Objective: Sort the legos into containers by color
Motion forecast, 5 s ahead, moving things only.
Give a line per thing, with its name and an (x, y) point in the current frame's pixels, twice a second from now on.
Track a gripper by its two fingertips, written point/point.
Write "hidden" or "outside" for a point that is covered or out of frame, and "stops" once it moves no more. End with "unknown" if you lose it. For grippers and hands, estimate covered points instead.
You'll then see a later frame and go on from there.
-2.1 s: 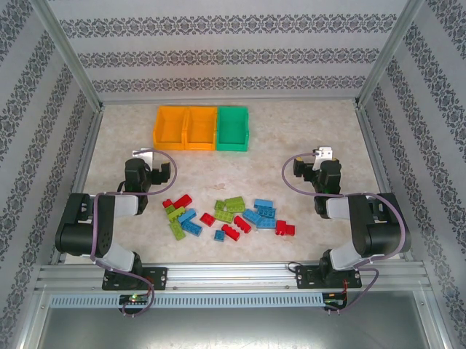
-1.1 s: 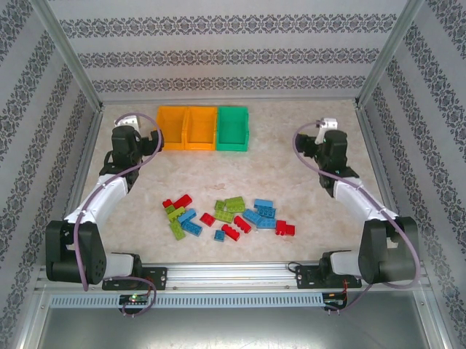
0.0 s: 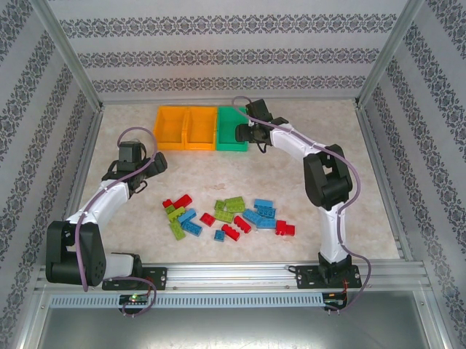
orange bin: (170, 128) (184, 134) (198, 141) (200, 148) stops
orange bin: (201, 128) (215, 135) (229, 141) (233, 148) stops
green bin: (232, 129) (247, 135) (261, 141) (265, 149) stops
long blue brick: (264, 204) (264, 204) (264, 204) (264, 204) (264, 204) (264, 204) (264, 204) (264, 204) hidden (266, 157) (266, 157)
robot's left gripper: (136, 170)/(160, 161) (137, 172)/(160, 163) (137, 173)/(160, 163) (138, 175)/(161, 166) (140, 176)/(163, 167) (143, 178)/(166, 170) (144, 178)/(167, 171) (144, 179)/(167, 171) (146, 179)/(171, 173) (148, 184)/(173, 179) (151, 193)/(176, 188)
robot's right gripper: (241, 135)/(256, 135) (250, 136)/(253, 136) (276, 150)/(278, 150) (279, 160)/(283, 160) (268, 167)/(287, 167) (255, 199)/(276, 201) (253, 204)/(274, 205) (256, 203)/(273, 204) (261, 174)/(278, 176) (261, 153)/(278, 154) (258, 151)/(278, 152)

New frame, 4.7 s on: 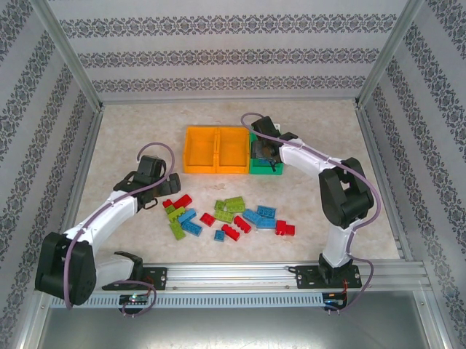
small red brick: (167, 204) (167, 204) hidden hidden hidden hidden hidden hidden hidden hidden (200, 150)
robot's left gripper: (148, 187)/(174, 182) (151, 199)/(175, 193) (152, 206)/(173, 198) (157, 206)/(173, 200) (161, 206)/(173, 201) (162, 204)/(171, 201) (161, 193)/(169, 190) (183, 158)/(192, 156) (194, 151)/(204, 150) (193, 155)/(217, 156) (186, 161)/(211, 161)
robot's right gripper: (259, 151)/(278, 153) (258, 151)/(278, 153) (256, 150)/(277, 152) (256, 155)/(276, 157) (261, 155)/(282, 157) (265, 155)/(286, 157) (265, 154)/(286, 157) (265, 155)/(286, 158) (270, 179)/(291, 180) (267, 194)/(288, 194) (254, 215)/(271, 207)

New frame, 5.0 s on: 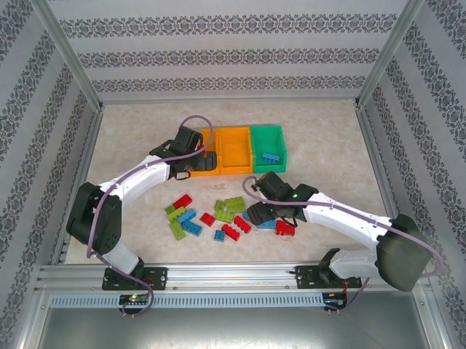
long blue brick: (252, 217) (252, 217) (252, 217) (252, 213) (250, 203) hidden hidden hidden hidden hidden hidden
robot's left gripper: (186, 161)/(211, 161) (183, 167)/(207, 167) (181, 170)/(206, 171) (180, 172)/(205, 172) (178, 174)/(203, 174) (177, 179)/(202, 180) (170, 186)/(195, 186) (168, 194)/(192, 195) (174, 200)/(192, 202) (179, 202)/(189, 204) (184, 191)/(191, 192)
robot's right gripper: (254, 215)/(271, 207) (250, 225)/(264, 212) (250, 225)/(261, 214) (252, 224)/(259, 217) (255, 200)/(262, 196) (272, 166)/(280, 166) (267, 149)/(276, 149) (263, 151)/(277, 151) (261, 145)/(280, 145) (262, 147)/(281, 147) (265, 154)/(285, 154)

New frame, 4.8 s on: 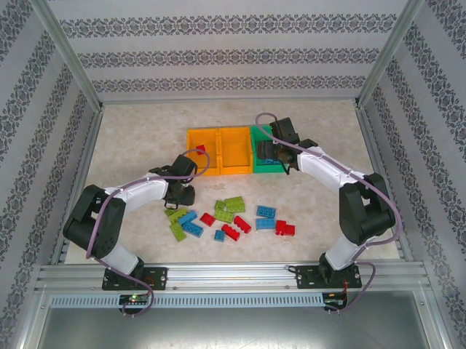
long blue brick: (266, 212) (266, 212) (266, 212) (266, 212) (266, 212) (266, 212) (266, 212) hidden (269, 154) hidden hidden
robot's left gripper: (182, 199)/(189, 200) (192, 167)/(199, 167) (200, 152)/(209, 152) (191, 154)/(215, 155) (183, 161)/(208, 162) (181, 159)/(206, 160) (178, 161)/(203, 162) (175, 164)/(201, 165) (169, 177)/(194, 178) (165, 184)/(191, 184) (162, 189)/(188, 189)
robot's right gripper: (264, 150)/(283, 151) (265, 167)/(286, 166) (271, 188)/(292, 189) (263, 199)/(285, 201) (255, 208)/(278, 209) (256, 210)/(277, 212) (259, 211)/(275, 212) (263, 183)/(279, 185) (264, 151)/(279, 152) (261, 149)/(278, 150) (260, 148)/(279, 150)

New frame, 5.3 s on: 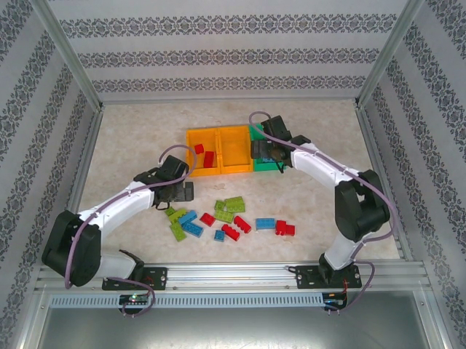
robot's left gripper: (160, 193)/(187, 192) (158, 205)/(182, 205) (163, 212)/(183, 212) (170, 213)/(182, 214) (173, 212)/(186, 212) (178, 207)/(191, 208) (177, 201)/(192, 201) (167, 193)/(187, 192) (165, 200)/(183, 198) (170, 201)/(182, 200) (176, 197)/(183, 196)
robot's right gripper: (258, 150)/(281, 151) (261, 159)/(285, 159) (261, 161)/(285, 161) (261, 160)/(285, 160) (261, 162)/(285, 162) (262, 163)/(286, 163) (262, 164)/(286, 164) (262, 163)/(286, 163) (263, 161)/(288, 161) (281, 157)/(306, 160) (280, 160)/(303, 163)

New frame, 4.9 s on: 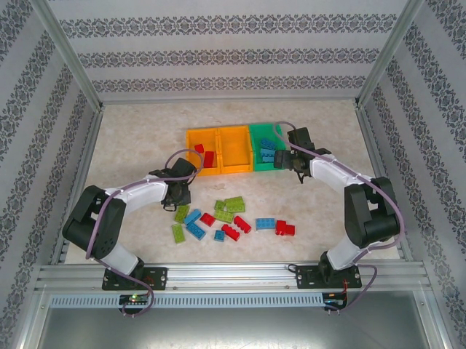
long green brick: (234, 201) (234, 201) (234, 201) (234, 201) (234, 201) hidden hidden hidden hidden (229, 161) hidden
robot's left gripper: (174, 200)/(182, 199) (199, 163)/(207, 163) (223, 152)/(231, 153) (224, 150)/(235, 151) (213, 154)/(237, 155) (191, 167)/(216, 167) (183, 171)/(209, 171) (181, 173)/(207, 172) (180, 173)/(206, 173) (178, 175)/(204, 174) (180, 188)/(205, 190)
robot's right gripper: (281, 160)/(303, 163) (273, 170)/(296, 172) (265, 178)/(289, 179) (262, 184)/(286, 185) (249, 192)/(272, 190) (228, 205)/(250, 199) (225, 208)/(247, 201) (224, 206)/(242, 200) (226, 205)/(242, 201) (229, 187)/(245, 184) (227, 149)/(243, 148)

